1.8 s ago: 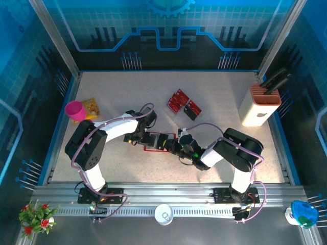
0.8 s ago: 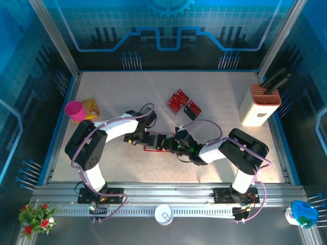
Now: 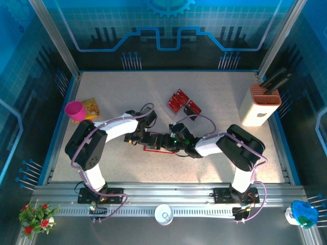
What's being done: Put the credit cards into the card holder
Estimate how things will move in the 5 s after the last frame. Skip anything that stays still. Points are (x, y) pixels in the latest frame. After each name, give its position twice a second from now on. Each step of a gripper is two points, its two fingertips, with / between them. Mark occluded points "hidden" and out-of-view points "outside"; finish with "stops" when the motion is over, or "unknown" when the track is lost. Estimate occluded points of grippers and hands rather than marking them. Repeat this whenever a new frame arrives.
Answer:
robot's left gripper: (132, 141)/(149, 145) (130, 132)/(148, 132) (126, 138)/(144, 139) (125, 142)/(142, 142) (125, 142)/(143, 142) (125, 139)/(143, 138) (125, 142)/(142, 142) (125, 142)/(142, 142) (125, 142)/(142, 142) (127, 130)/(145, 128) (142, 136)/(159, 136)
robot's right gripper: (157, 142)/(160, 144) (161, 135)/(162, 135) (162, 141)/(162, 141) (160, 142)/(161, 142) (156, 141)/(157, 141) (159, 139)/(159, 139) (158, 143)/(158, 143) (157, 143)/(157, 143) (157, 142)/(157, 142) (165, 141)/(165, 141) (173, 140)/(173, 140)

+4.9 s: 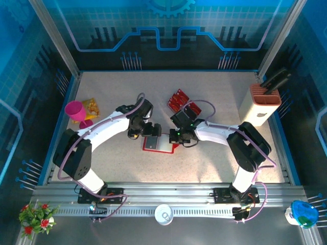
robot's left gripper: (140, 135)/(157, 135) (143, 140)/(160, 141) (142, 141)/(159, 142) (142, 143)/(159, 145) (141, 144)/(158, 146) (141, 144)/(158, 146) (141, 144)/(158, 146) (135, 138)/(152, 138) (128, 133)/(145, 131) (126, 132)/(143, 129) (127, 130)/(144, 127)
robot's right gripper: (172, 140)/(173, 140) (172, 139)/(172, 139) (167, 139)/(168, 139) (166, 139)/(166, 139) (167, 139)/(168, 139) (166, 138)/(170, 139) (164, 138)/(166, 139) (160, 136)/(163, 136) (150, 132)/(156, 134) (144, 138)/(150, 139) (150, 124)/(156, 126)

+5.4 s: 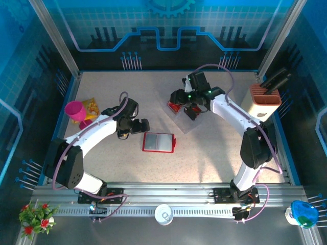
black credit card: (191, 113) (191, 113) (191, 113) (189, 112) (187, 112) (184, 111) (171, 120) (162, 134) (160, 135) stops
robot's left gripper: (128, 132)/(146, 129) (129, 134)/(146, 131) (129, 134)/(146, 131) (129, 135)/(146, 131) (129, 135)/(146, 131) (129, 135)/(146, 132) (132, 137)/(150, 136) (131, 139)/(149, 141) (131, 141)/(148, 143) stops
robot's right gripper: (171, 101)/(178, 102) (185, 105)/(190, 104) (188, 109)/(192, 107) (188, 111)/(191, 110) (188, 110)/(189, 110) (184, 107)/(184, 107) (174, 121)/(174, 121) (165, 132)/(165, 132) stops

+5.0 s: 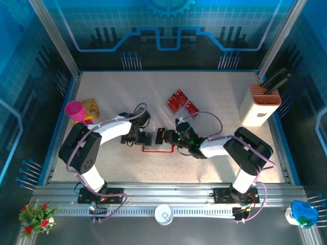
black credit card: (160, 136) (161, 139) (160, 140) (160, 142) (159, 142) (156, 142) (151, 143) (151, 143) (151, 144) (150, 144) (147, 145)
robot's left gripper: (129, 142)/(146, 144) (129, 143)/(146, 144) (129, 143)/(146, 144) (129, 143)/(146, 144) (129, 143)/(146, 144) (129, 143)/(146, 144) (128, 143)/(145, 145) (124, 138)/(142, 136) (120, 146)/(138, 142) (119, 148)/(137, 145) (120, 147)/(137, 145)
robot's right gripper: (164, 134)/(164, 134) (166, 137)/(166, 137) (165, 139)/(165, 139) (163, 140)/(163, 140) (164, 141)/(164, 141) (162, 142)/(162, 142) (156, 141)/(157, 141) (159, 141)/(161, 141) (156, 139)/(157, 139) (155, 142)/(156, 142) (151, 144)/(152, 144)

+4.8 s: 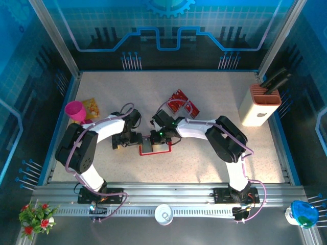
red card holder: (155, 144) (155, 144) (155, 144) (155, 144) (155, 144) (155, 144) (158, 146) (161, 147) stops
robot's left gripper: (120, 147)/(137, 145) (120, 144)/(138, 141) (120, 144)/(137, 141) (120, 147)/(137, 144) (121, 146)/(138, 143) (128, 136)/(145, 132) (131, 134)/(147, 130) (137, 136)/(153, 130) (142, 138)/(156, 131) (143, 138)/(157, 131) (145, 141)/(159, 135)
robot's right gripper: (152, 143)/(152, 143) (154, 142)/(154, 142) (154, 141)/(155, 141) (153, 143)/(153, 143) (160, 133)/(164, 133) (170, 140)/(180, 140) (171, 143)/(171, 143) (178, 145)/(183, 144) (171, 145)/(171, 145) (171, 150)/(172, 150) (171, 149)/(171, 149)

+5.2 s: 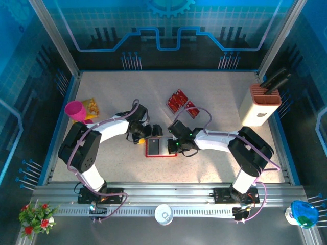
robot's left gripper: (146, 141)/(161, 136) (151, 137)/(165, 132) (155, 134)/(168, 128) (155, 134)/(168, 128) (161, 134)/(174, 130) (165, 140)/(179, 135) (165, 138)/(178, 134) (154, 119)/(166, 110) (144, 124)/(157, 116) (147, 135)/(163, 131) (147, 144)/(163, 142)
robot's right gripper: (171, 150)/(171, 149) (171, 150)/(171, 149) (173, 145)/(175, 145) (176, 145)/(182, 145) (179, 141)/(179, 141) (188, 139)/(192, 140) (186, 139)/(189, 140) (160, 137)/(162, 136) (166, 145)/(167, 144) (172, 149)/(173, 149) (172, 149)/(173, 149)

